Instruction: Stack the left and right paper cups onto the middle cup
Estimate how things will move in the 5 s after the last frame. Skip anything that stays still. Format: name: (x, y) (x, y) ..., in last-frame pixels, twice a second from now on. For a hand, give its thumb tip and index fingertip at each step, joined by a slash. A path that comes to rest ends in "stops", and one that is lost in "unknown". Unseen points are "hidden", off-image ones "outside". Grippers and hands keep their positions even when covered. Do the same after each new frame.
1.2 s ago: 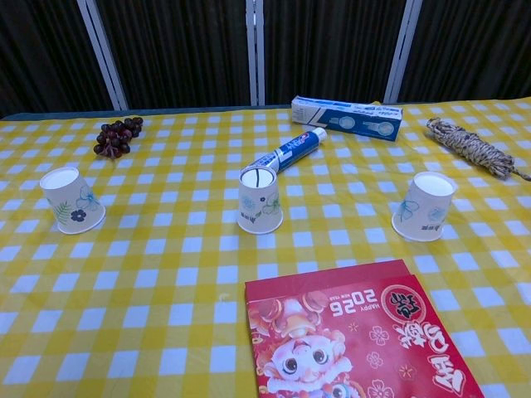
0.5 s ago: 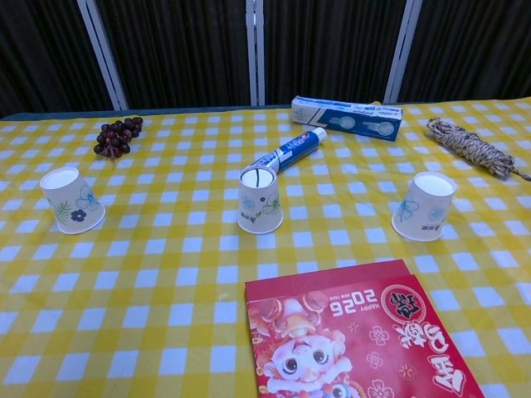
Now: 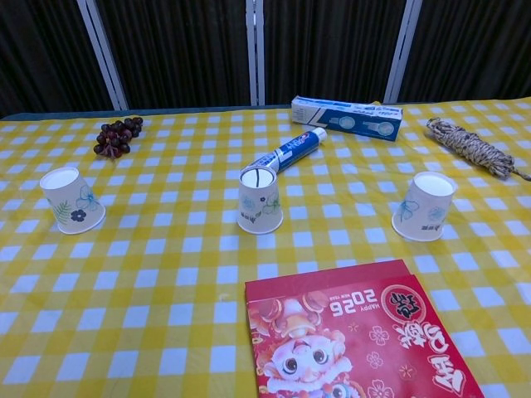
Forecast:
white paper cup with fern and flower print: (73, 201) (73, 201) (73, 201) (78, 197) (101, 179) (186, 119) (246, 128) (253, 149) (258, 188) (259, 197) (259, 197)
left robot hand: outside (7, 197)/(48, 142) (38, 197)/(73, 156) (53, 196)/(82, 160) (80, 179)/(103, 147) (164, 117)/(186, 80) (228, 125)/(251, 90) (236, 146)/(259, 111) (230, 163)/(270, 93) (135, 161)/(184, 69) outside

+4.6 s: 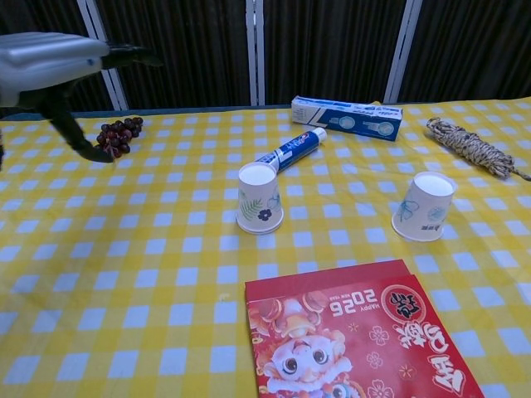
white paper cup with blue flower print: (424, 206) (424, 206) (424, 206) (424, 206) (427, 207) (414, 187) (345, 132) (277, 137) (263, 151) (260, 173) (258, 186)
right robot hand: outside outside (437, 188)/(415, 140) (431, 205)/(408, 160) (435, 211)/(416, 175) (425, 187)/(409, 156) (356, 131)/(342, 95) (286, 137)/(272, 99) (272, 152)/(256, 115) (275, 165)/(253, 109) (341, 167)/(315, 90)

